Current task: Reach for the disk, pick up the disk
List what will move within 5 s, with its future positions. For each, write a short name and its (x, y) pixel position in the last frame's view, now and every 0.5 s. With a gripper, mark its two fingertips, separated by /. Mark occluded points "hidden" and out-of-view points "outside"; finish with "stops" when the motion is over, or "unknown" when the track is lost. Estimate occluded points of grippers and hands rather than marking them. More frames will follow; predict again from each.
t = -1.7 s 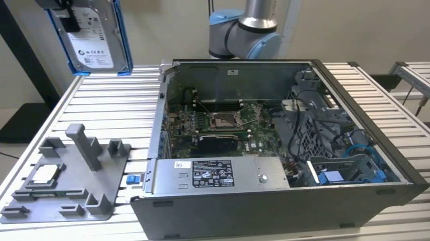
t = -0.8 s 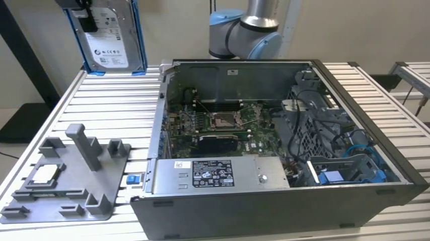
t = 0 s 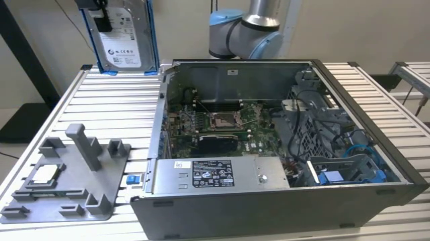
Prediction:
hard disk in blue caddy: (122, 32) (130, 32) (141, 31) (150, 31) (160, 31) (169, 31) (177, 31) (185, 31) (193, 31) (202, 31) (211, 31)
gripper: (107, 29)/(107, 29) (116, 29)/(116, 29) (127, 29)/(127, 29) (138, 29)/(138, 29) (147, 29)/(147, 29) (156, 29)/(156, 29) (164, 29)/(164, 29) (172, 29)/(172, 29) (181, 29)/(181, 29) (189, 29)/(189, 29) (197, 29)/(197, 29)

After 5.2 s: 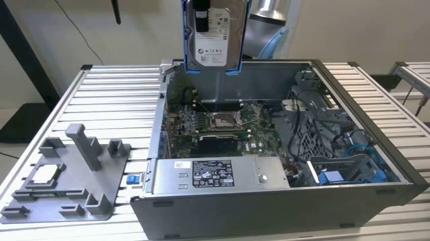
hard disk in blue caddy: (215, 31) (223, 31) (231, 31) (239, 31) (247, 31) (254, 31) (259, 31) (264, 31) (269, 31) stops
gripper: (200, 29)/(200, 29) (209, 29)/(209, 29) (217, 29)/(217, 29) (225, 29)/(225, 29) (232, 29)/(232, 29) (239, 29)/(239, 29) (246, 29)/(246, 29) (253, 29)/(253, 29) stops

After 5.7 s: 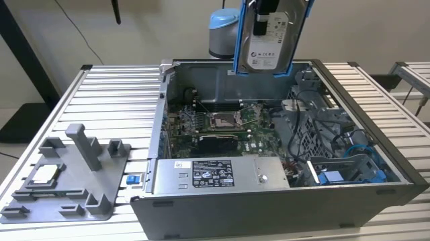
hard disk in blue caddy: (271, 33) (273, 35) (274, 37) (276, 39) (277, 41) (279, 42) (280, 44) (281, 45) (283, 47) (285, 50) (288, 52)
gripper: (256, 32)/(256, 32) (257, 34)/(257, 34) (258, 36)/(258, 36) (259, 38)/(259, 38) (260, 39)/(260, 39) (261, 41)/(261, 41) (263, 43)/(263, 43) (264, 45)/(264, 45) (265, 46)/(265, 46) (266, 49)/(266, 49) (268, 52)/(268, 52)

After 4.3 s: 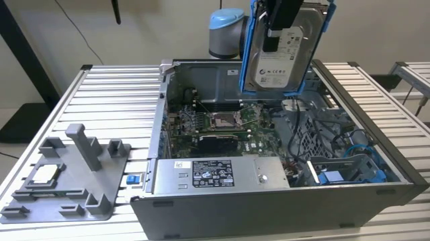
hard disk in blue caddy: (284, 49) (287, 51) (290, 54) (293, 58) (296, 62) (300, 66) (305, 69) (311, 72) (317, 75) (324, 78) (331, 80)
gripper: (266, 48)/(266, 48) (267, 50)/(267, 50) (270, 54)/(270, 54) (273, 58)/(273, 58) (275, 62)/(275, 62) (278, 65)/(278, 65) (283, 68)/(283, 68) (288, 72)/(288, 72) (293, 75)/(293, 75) (299, 78)/(299, 78) (306, 81)/(306, 81)

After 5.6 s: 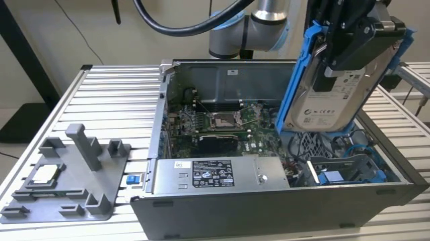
hard disk in blue caddy: (339, 84) (351, 87) (362, 90) (371, 93) (379, 98) (383, 102) (387, 107) (388, 110) (388, 112) stops
gripper: (315, 84)/(315, 84) (325, 88)/(325, 88) (335, 91)/(335, 91) (343, 94)/(343, 94) (354, 98)/(354, 98) (361, 103)/(361, 103) (366, 109)/(366, 109) (369, 115)/(369, 115) stops

